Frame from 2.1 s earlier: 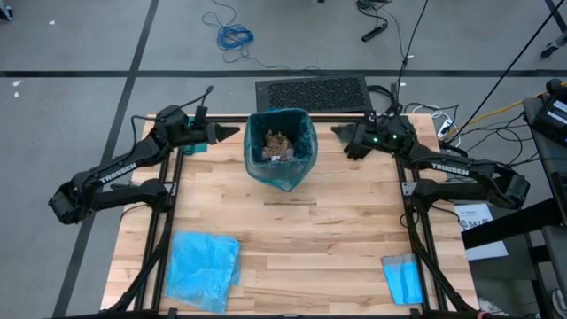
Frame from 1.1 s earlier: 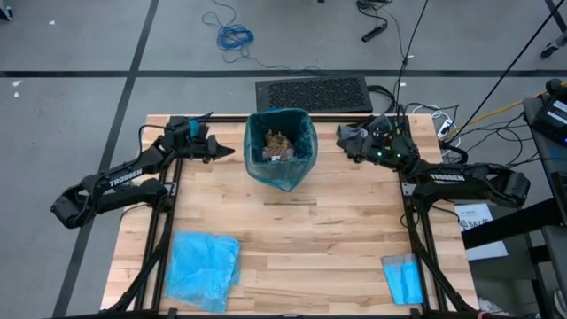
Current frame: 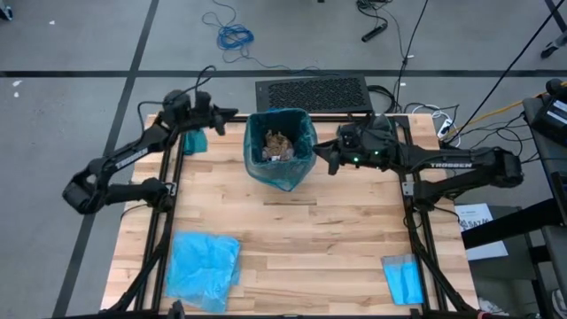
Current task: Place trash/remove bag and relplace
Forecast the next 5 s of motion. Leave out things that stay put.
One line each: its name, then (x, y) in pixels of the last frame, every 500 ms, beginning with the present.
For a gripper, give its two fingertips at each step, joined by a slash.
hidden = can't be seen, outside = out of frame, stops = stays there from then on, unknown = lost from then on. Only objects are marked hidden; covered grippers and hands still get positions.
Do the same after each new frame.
teal trash bag with waste: (280, 148) (280, 148) (280, 148) (282, 149) (290, 150) (299, 152) stops
black trash bin: (281, 152) (281, 152) (281, 152) (282, 152) (290, 153) (299, 154) stops
robot's left gripper: (237, 110)/(237, 110) (249, 95)/(249, 95) (258, 105)/(258, 105) (262, 122)/(262, 122) (264, 138)/(264, 138) (269, 159)/(269, 159) (255, 141)/(255, 141) (240, 139)/(240, 139) (250, 153)/(250, 153) (251, 157)/(251, 155) (255, 160)/(257, 157)
robot's right gripper: (311, 148)/(312, 147) (304, 174)/(304, 174) (299, 173)/(299, 173) (301, 162)/(301, 162) (317, 151)/(317, 151) (324, 137)/(324, 137) (335, 139)/(337, 138) (344, 146)/(346, 147) (349, 152)/(347, 154) stops

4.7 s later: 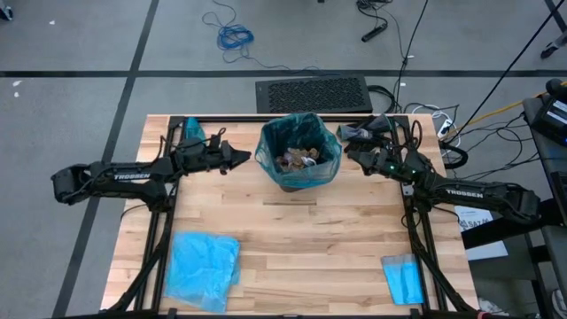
teal trash bag with waste: (299, 152) (299, 152) (299, 152) (299, 152) (299, 152) (299, 152) (299, 151) (299, 146) (297, 139) (294, 131) (290, 124)
robot's left gripper: (251, 157)/(252, 154) (259, 162)/(260, 159) (261, 155)/(261, 155) (261, 156)/(261, 156) (261, 158)/(261, 158) (261, 158)/(261, 158) (262, 158)/(262, 158) (262, 147)/(262, 147) (264, 126)/(264, 126) (274, 102)/(274, 102) (272, 77)/(272, 77)
robot's right gripper: (349, 152)/(348, 154) (349, 152)/(348, 154) (349, 152)/(347, 154) (350, 148)/(350, 151) (349, 143)/(349, 147) (342, 144)/(343, 148) (340, 145)/(340, 146) (345, 133)/(345, 133) (335, 110)/(335, 110) (315, 88)/(315, 88) (307, 64)/(307, 64)

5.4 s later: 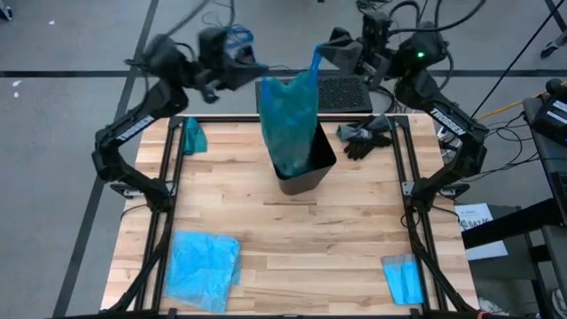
teal trash bag with waste: (289, 120) (276, 106) (243, 137) (248, 157) (246, 164) (245, 168) stops
robot's left gripper: (259, 66)/(259, 66) (213, 43)/(213, 43) (194, 57)/(194, 57) (239, 114)/(239, 114) (231, 121)/(231, 121) (231, 127)/(231, 127) (233, 124)/(233, 126) (236, 119)/(237, 127) (246, 118)/(247, 123) (244, 124)/(244, 124) (229, 124)/(229, 124)
robot's right gripper: (316, 48)/(316, 48) (328, 26)/(328, 26) (292, 50)/(292, 50) (246, 109)/(246, 109) (245, 114)/(245, 114) (239, 120)/(239, 120) (238, 119)/(238, 119) (238, 120)/(238, 120) (238, 120)/(238, 120) (246, 128)/(244, 125) (279, 119)/(283, 111)

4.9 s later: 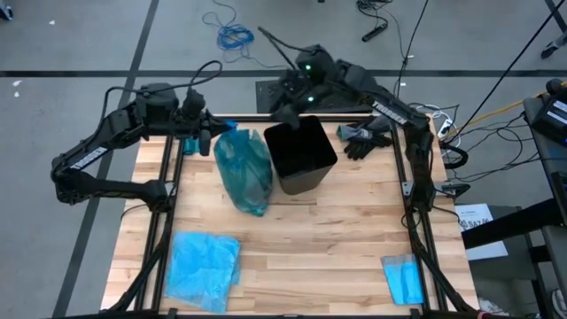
teal trash bag with waste: (245, 169) (241, 168) (237, 168) (230, 170) (229, 168) (228, 165) (230, 150) (251, 140) (253, 151) (254, 160) (250, 159)
black trash bin: (299, 155) (299, 155) (302, 154) (324, 150) (348, 138) stops
robot's left gripper: (233, 125)/(233, 125) (222, 123)/(222, 123) (214, 125)/(214, 125) (212, 123)/(212, 123) (212, 121)/(212, 121) (212, 121)/(212, 121) (216, 92)/(216, 92) (260, 97)/(260, 97) (210, 132)/(210, 132) (192, 130)/(192, 130) (194, 134)/(194, 134)
robot's right gripper: (267, 120)/(270, 112) (309, 120)/(316, 112) (315, 126)/(323, 118) (326, 132)/(327, 131) (365, 113)/(365, 113) (347, 112)/(355, 109) (340, 78)/(346, 74) (321, 87)/(324, 84) (285, 117)/(285, 117) (266, 152)/(266, 152) (266, 165)/(266, 165)

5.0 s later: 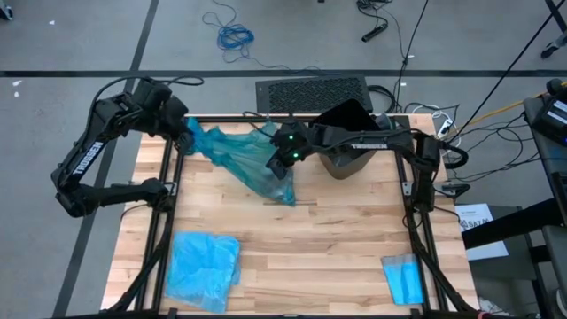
teal trash bag with waste: (250, 159) (253, 159) (253, 162) (252, 164) (251, 166) (251, 167) (253, 167) (252, 167) (246, 166) (240, 163) (233, 161)
black trash bin: (346, 139) (346, 139) (346, 139) (346, 139) (346, 139) (343, 143) (338, 154) (336, 158) (332, 162) stops
robot's left gripper: (194, 134)/(194, 134) (215, 127)/(215, 127) (218, 123)/(218, 123) (218, 121)/(218, 121) (219, 134)/(219, 134) (225, 140)/(225, 140) (228, 135)/(228, 135) (224, 122)/(224, 122) (221, 121)/(221, 121) (213, 112)/(213, 112) (205, 110)/(205, 110)
robot's right gripper: (266, 165)/(266, 165) (267, 173)/(267, 173) (269, 174)/(269, 174) (263, 167)/(263, 167) (258, 138)/(258, 138) (256, 167)/(256, 167) (258, 173)/(258, 173) (260, 176)/(260, 176) (250, 161)/(250, 161) (256, 150)/(256, 150) (263, 153)/(263, 153)

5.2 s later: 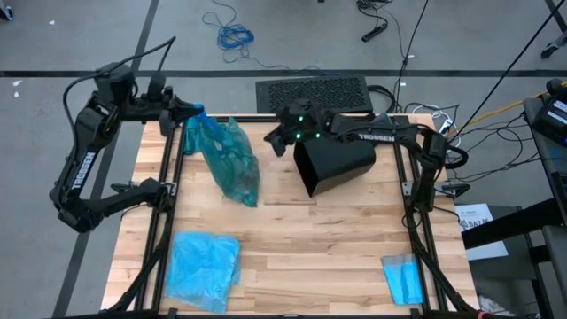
teal trash bag with waste: (229, 160) (230, 160) (230, 160) (230, 160) (230, 159) (230, 159) (210, 142) (206, 136) (206, 139) stops
black trash bin: (332, 160) (332, 160) (335, 166) (345, 178) (357, 186) (369, 194) stops
robot's left gripper: (204, 110)/(204, 110) (205, 110)/(205, 110) (207, 109)/(207, 109) (207, 110)/(207, 110) (207, 111)/(207, 111) (206, 104)/(206, 104) (164, 82)/(164, 82) (186, 106)/(186, 106) (219, 130)/(219, 130) (214, 161)/(214, 161) (214, 150)/(214, 150)
robot's right gripper: (264, 140)/(264, 140) (284, 119)/(284, 119) (297, 144)/(297, 144) (312, 162)/(312, 162) (338, 173)/(338, 173) (304, 137)/(304, 137) (301, 128)/(301, 128) stops

